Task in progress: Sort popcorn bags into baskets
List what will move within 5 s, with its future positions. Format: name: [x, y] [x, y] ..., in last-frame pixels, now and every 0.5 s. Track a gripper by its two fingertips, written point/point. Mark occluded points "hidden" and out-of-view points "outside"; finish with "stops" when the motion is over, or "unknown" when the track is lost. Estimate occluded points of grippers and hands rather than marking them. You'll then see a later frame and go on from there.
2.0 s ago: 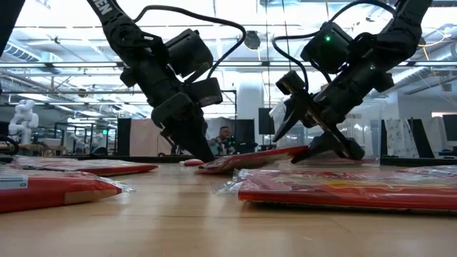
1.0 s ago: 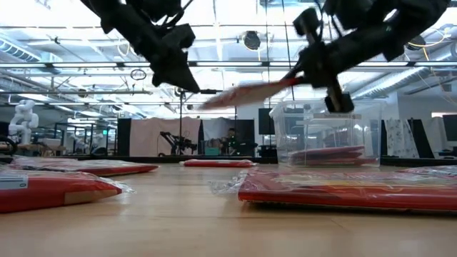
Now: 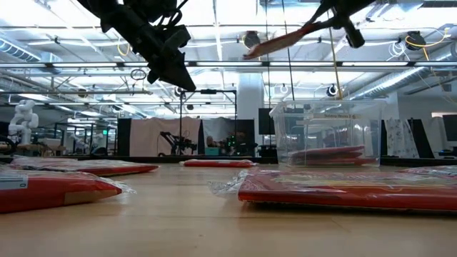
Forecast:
red popcorn bag: [281, 42] [297, 57] [306, 82] [308, 112] [313, 116] [318, 125] [330, 142] [333, 146] stops
clear plastic bin: [327, 134] [327, 134] [327, 134] [328, 134] [334, 133] stops
robot's left gripper: [194, 90]/[195, 89] [195, 89]/[195, 88] [196, 87]/[197, 86] [196, 87]/[196, 86] [195, 87]/[196, 87] [195, 88]/[196, 87] [194, 88]/[195, 88] [176, 103]/[177, 103] [169, 114]/[170, 113] [169, 122]/[170, 121] [170, 125]/[170, 125]
robot's right gripper: [301, 32]/[301, 33] [314, 43]/[314, 44] [324, 66]/[325, 67] [325, 100]/[326, 101] [324, 97]/[325, 98] [332, 105]/[334, 106] [332, 100]/[337, 103] [331, 81]/[336, 85] [316, 58]/[320, 64] [306, 54]/[310, 61] [332, 52]/[337, 61]

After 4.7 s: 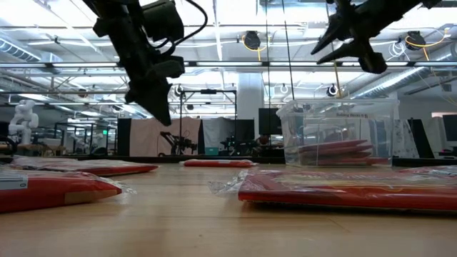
red popcorn bag: [437, 173] [437, 173] [437, 173] [437, 173] [438, 173] [437, 170] [434, 168] [433, 173] [431, 173] [418, 172] [393, 165]
red popcorn bag: [347, 190] [347, 190] [347, 190] [347, 190] [347, 190] [347, 190] [347, 190] [347, 190] [346, 190] [343, 192] [333, 195]
robot's left gripper: [169, 125]/[170, 124] [170, 125]/[170, 125] [176, 119]/[177, 118] [172, 94]/[174, 92] [180, 55]/[182, 52] [193, 64]/[195, 61] [206, 60]/[207, 57] [212, 55]/[213, 52] [212, 55]/[214, 52] [213, 50]/[215, 48] [215, 57]/[217, 54]
robot's right gripper: [312, 55]/[317, 62] [373, 65]/[380, 73] [454, 83]/outside outside outside outside [396, 140]/[396, 140] [422, 116]/[421, 120] [412, 141]/[386, 154] [401, 185]/[381, 185] [348, 156]/[348, 156]

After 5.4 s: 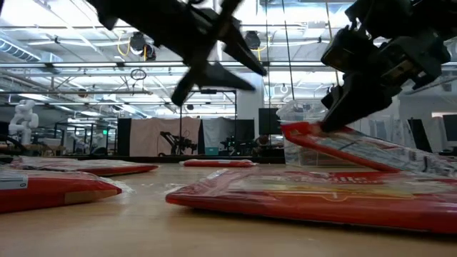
red popcorn bag: [373, 151] [371, 149] [367, 131] [275, 103] [241, 52] [248, 39] [240, 56] [238, 62] [239, 63] [241, 56] [246, 41]
robot's left gripper: [255, 88]/[266, 73] [299, 138]/[326, 106] [313, 96]/[314, 95] [226, 57]/[226, 57] [228, 30]/[228, 30] [235, 20]/[234, 20] [230, 38]/[230, 38] [228, 45]/[228, 45] [230, 45]/[230, 46] [231, 44]/[231, 46] outside
robot's right gripper: [322, 129]/[322, 129] [318, 124]/[318, 124] [316, 85]/[315, 86] [318, 34]/[316, 45] [318, 32]/[320, 44] [295, 34]/[299, 46] [275, 19]/[276, 34] [256, 29]/[258, 44] [248, 42]/[249, 55] [248, 45]/[248, 49] [260, 34]/[260, 35]

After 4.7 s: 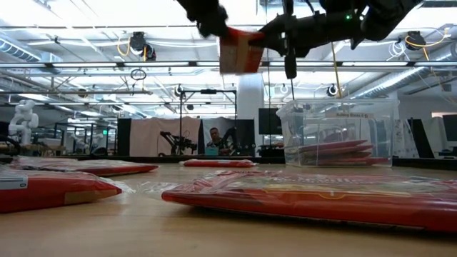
red popcorn bag: [241, 51] [249, 35] [250, 16] [244, 4] hidden hidden [252, 1] [247, 1] hidden [275, 9] [291, 31]
robot's left gripper: [229, 33]/[231, 37] outside [180, 11]/[184, 3] outside outside outside [229, 7]/[229, 4] [239, 2]/outside outside [238, 13]/outside [223, 49]/[231, 26]
robot's right gripper: [250, 42]/[250, 43] [266, 33]/[266, 34] [275, 10]/[275, 12] outside outside outside/[279, 0] outside/[283, 13] outside/[281, 12] outside/[269, 4] [278, 7]/[278, 8] [301, 26]/[301, 27]

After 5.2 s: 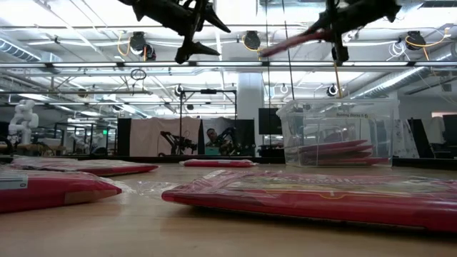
red popcorn bag: [297, 42] [310, 65] [324, 86] [331, 101] [331, 113] [330, 120] [331, 130] [331, 141] stops
robot's left gripper: [220, 54]/[229, 32] [220, 55]/[230, 34] [216, 60]/[226, 41] [216, 59]/[226, 41] [217, 59]/[226, 41] [217, 59]/[226, 41] [219, 57]/[228, 38] [211, 66]/[221, 48] [160, 108]/[177, 95] [71, 131]/[97, 125] [31, 151]/[51, 145]
robot's right gripper: [300, 36]/[301, 37] [313, 59]/[313, 59] [334, 80]/[335, 80] [334, 93]/[335, 94] [336, 100]/[337, 101] [335, 107]/[337, 108] [337, 107]/[349, 112] [323, 84]/[334, 92] [299, 52]/[307, 64] [294, 38]/[299, 53] [295, 30]/[298, 47]

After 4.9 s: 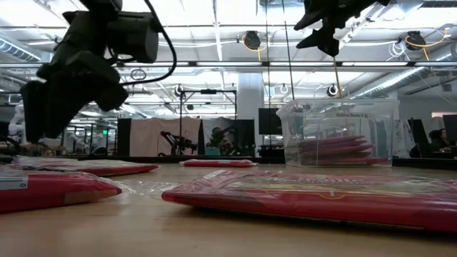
red popcorn bag: [96, 168] [96, 168] [114, 161] [145, 150] [175, 139] [204, 119] [222, 104] [231, 99] [245, 91] [263, 77] [281, 63]
robot's left gripper: [29, 141]/[49, 137] [25, 162]/[46, 155] [25, 178]/[46, 172] [44, 178]/[44, 178] [132, 137]/[132, 137] [162, 123]/[162, 123] [176, 113]/[176, 113] [190, 104]/[191, 103] [186, 101]/[195, 95] [176, 105]/[185, 100] [177, 108]/[184, 103]
robot's right gripper: [295, 31]/[298, 47] [295, 30]/[298, 46] [294, 30]/[297, 46] [293, 31]/[297, 47] [289, 33]/[293, 49] [262, 55]/[265, 73] [244, 65]/[244, 90] [239, 72]/[240, 81] [247, 71]/[247, 72] [266, 52]/[266, 53] [285, 46]/[285, 47]

